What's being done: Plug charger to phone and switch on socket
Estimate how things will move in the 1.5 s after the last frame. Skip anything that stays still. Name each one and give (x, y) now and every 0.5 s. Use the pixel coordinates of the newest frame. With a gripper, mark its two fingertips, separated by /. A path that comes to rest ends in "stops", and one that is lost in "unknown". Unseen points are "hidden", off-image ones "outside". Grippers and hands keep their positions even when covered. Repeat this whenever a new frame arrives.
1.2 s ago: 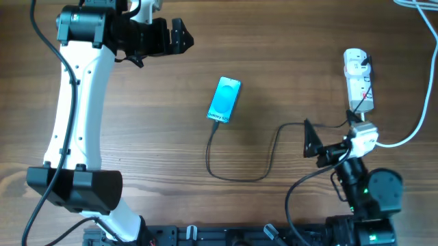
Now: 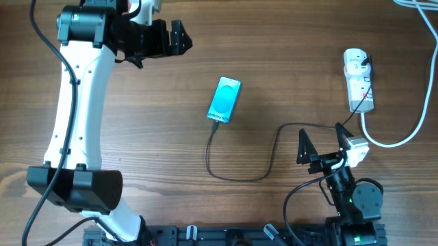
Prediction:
robot's left gripper: (158, 49)/(191, 44) (134, 34)/(179, 43) (132, 107)/(171, 119) (134, 124)/(170, 134)

